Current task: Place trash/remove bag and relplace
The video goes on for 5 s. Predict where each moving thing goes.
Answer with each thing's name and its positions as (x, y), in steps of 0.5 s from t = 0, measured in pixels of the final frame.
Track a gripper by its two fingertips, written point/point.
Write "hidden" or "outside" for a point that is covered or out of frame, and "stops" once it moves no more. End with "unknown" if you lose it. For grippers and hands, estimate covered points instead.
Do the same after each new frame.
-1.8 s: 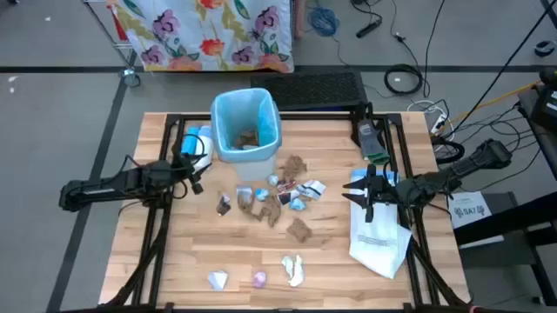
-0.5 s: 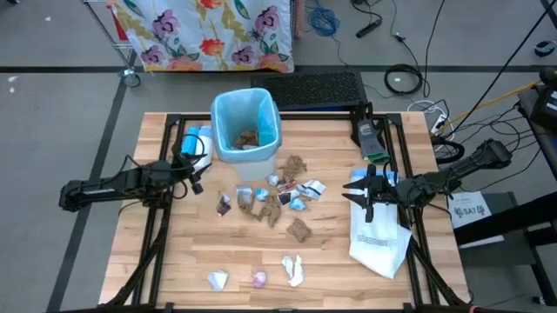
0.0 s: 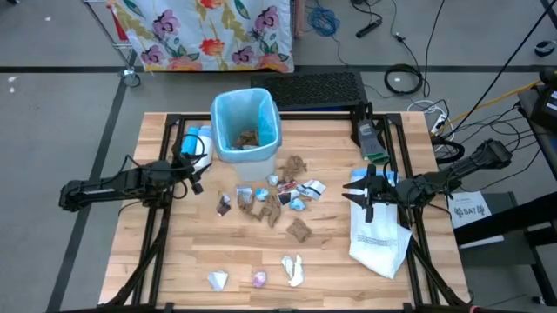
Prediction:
robot's left gripper: (208, 155)/(212, 164) (208, 155)/(212, 164) (208, 155)/(212, 164) (208, 155)/(212, 164) (208, 155)/(212, 164) (208, 155)/(212, 164) (208, 155)/(212, 164) (208, 155)/(211, 163) (214, 165)/(216, 174) (215, 171)/(217, 176) (217, 183)/(217, 188)

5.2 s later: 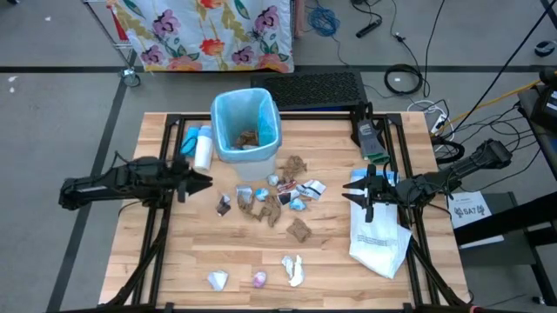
pink crumpled wrapper: (259, 279) (259, 279) (259, 279) (259, 279) (259, 279) (259, 279) (259, 279) hidden hidden hidden (276, 186)
robot's left gripper: (213, 180)/(213, 185) (213, 180)/(214, 187) (214, 198)/(217, 203) (217, 227)/(220, 235) (223, 248)/(222, 259) (241, 272)/(235, 282) (256, 281)/(250, 291) (269, 275)/(264, 282) (270, 270)/(270, 271) (273, 248)/(273, 248) (279, 181)/(279, 181)

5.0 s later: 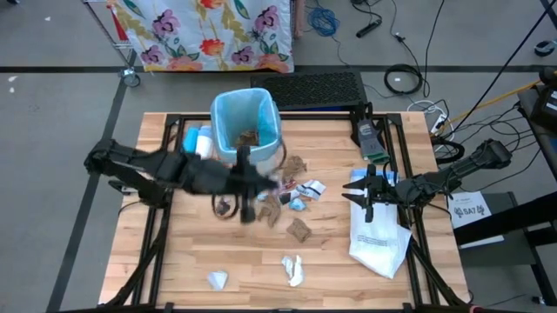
pink crumpled wrapper: (276, 186) (261, 139) (250, 102) hidden hidden hidden hidden hidden hidden hidden hidden
white crumpled paper: (218, 280) (218, 280) (218, 280) (218, 280) (218, 280) (218, 280) (218, 280) (218, 280) (218, 280) (212, 278) (197, 234)
robot's left gripper: (279, 181)/(279, 181) (273, 122)/(273, 123) (244, 93)/(245, 96) (234, 92)/(238, 99) (192, 137)/(194, 145) (204, 206)/(203, 214) (212, 240)/(212, 249) (206, 263)/(210, 270) (207, 269)/(212, 275) (210, 273)/(211, 273) (189, 222)/(189, 222)

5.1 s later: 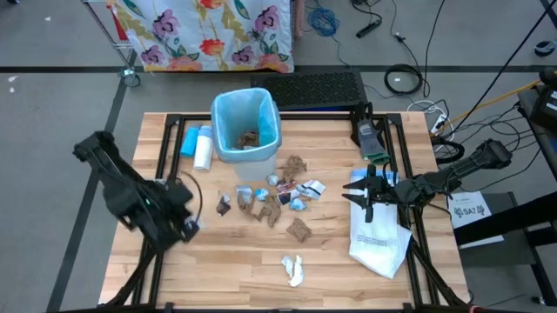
white crumpled paper: (193, 224) (207, 165) (231, 120) (238, 106) (245, 142) stops
black and white wrapper: (224, 205) (224, 205) (224, 205) (224, 205) (224, 205) (224, 205) (224, 205) (224, 205) (227, 206) (243, 216) (239, 227)
robot's left gripper: (193, 213)/(193, 213) (198, 143)/(198, 143) (229, 109)/(229, 109) (233, 90)/(235, 93) (212, 110)/(215, 116) (198, 167)/(201, 170) (208, 194)/(211, 198) (216, 203)/(218, 207) (222, 205)/(224, 209) (235, 218)/(235, 218) (243, 172)/(243, 172)

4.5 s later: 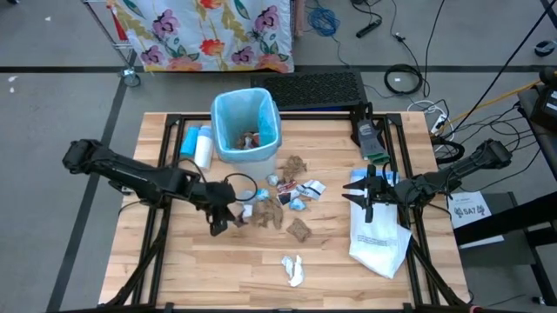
black and white wrapper: (243, 216) (239, 227) (234, 239) (231, 247) stops
robot's left gripper: (235, 218)/(235, 218) (243, 172)/(243, 172) (236, 108)/(237, 108) (240, 108)/(244, 118) (243, 119)/(245, 130) (243, 147)/(246, 158) (256, 198)/(262, 208) (254, 207)/(259, 218) (244, 216)/(246, 226) (224, 208)/(225, 218) (204, 196)/(204, 205)
robot's right gripper: (342, 194)/(343, 187) (342, 194)/(343, 187) (342, 194)/(343, 187) (342, 194)/(343, 187) (342, 194)/(343, 187) (342, 194)/(343, 187) (342, 194)/(343, 187) (342, 192)/(343, 188) (340, 185)/(340, 182) (314, 195)/(316, 191) (306, 201)/(309, 199)

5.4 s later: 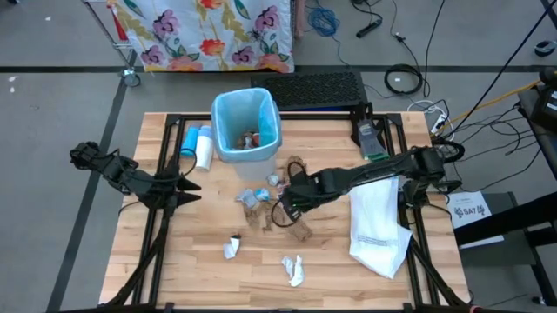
brown paper wad: (299, 230) (299, 230) (302, 227) (306, 192) (295, 137) (269, 124) (251, 127) (253, 131) (245, 139) (241, 143) (241, 143)
robot's left gripper: (202, 189)/(202, 198) (202, 190)/(202, 198) (202, 190)/(202, 198) (203, 186)/(203, 194) (203, 180)/(205, 187) stops
robot's right gripper: (302, 205)/(305, 202) (294, 230)/(303, 221) (304, 223)/(305, 223) (308, 188)/(308, 188) (291, 122)/(291, 122) (265, 113)/(265, 113) (250, 124)/(254, 117) (253, 117)/(259, 111) (256, 121)/(262, 115) (303, 154)/(310, 147) (305, 200)/(311, 192)

